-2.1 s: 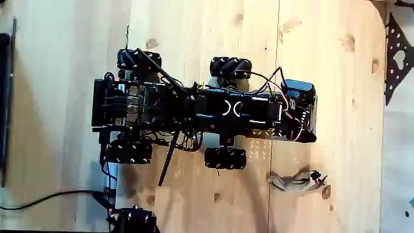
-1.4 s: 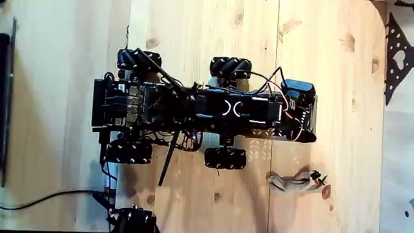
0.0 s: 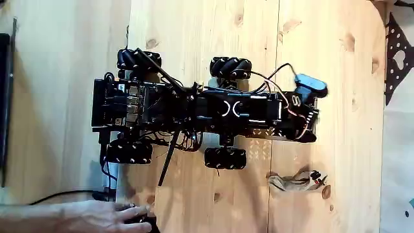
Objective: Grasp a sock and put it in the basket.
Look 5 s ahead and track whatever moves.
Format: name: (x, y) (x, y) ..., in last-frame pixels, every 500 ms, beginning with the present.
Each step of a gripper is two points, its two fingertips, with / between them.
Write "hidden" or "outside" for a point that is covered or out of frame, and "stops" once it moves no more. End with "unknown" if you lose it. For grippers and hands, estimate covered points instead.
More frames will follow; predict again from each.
gripper: (317, 118)/(317, 118) (360, 127)/(360, 127) (364, 149)/(364, 150) (371, 152)/(371, 152) (377, 167)/(377, 168) (370, 187)/(370, 187) (345, 204)/(350, 211) (321, 189)/(352, 227) (304, 173)/(337, 208) (318, 178)/(345, 202) (324, 182)/(348, 199)

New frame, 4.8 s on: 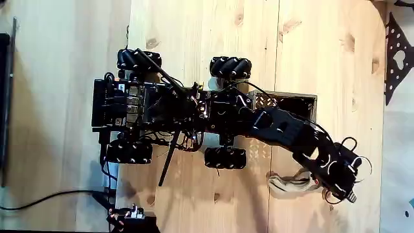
white sock with red and black pattern: (298, 182) (298, 182) (298, 182) (298, 182) (299, 183) (317, 182) (324, 179) (300, 163) (285, 144) (284, 133) (286, 127)
gripper: (325, 181)/(349, 199) (320, 182)/(343, 197) (311, 185)/(333, 199) (300, 178)/(321, 190) (314, 185)/(315, 185) (354, 189)/(355, 189) (348, 185)/(349, 185) (320, 167)/(321, 167) (300, 148)/(301, 148) (302, 126)/(303, 126) (291, 119)/(297, 118)

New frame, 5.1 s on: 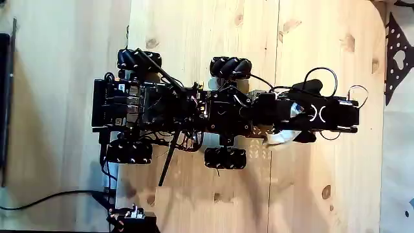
gripper: (290, 119)/(299, 117) (292, 120)/(308, 115) (292, 120)/(295, 119) (325, 119)/(325, 119) (317, 121)/(317, 121) (305, 122)/(305, 122) (296, 127)/(296, 127) stops

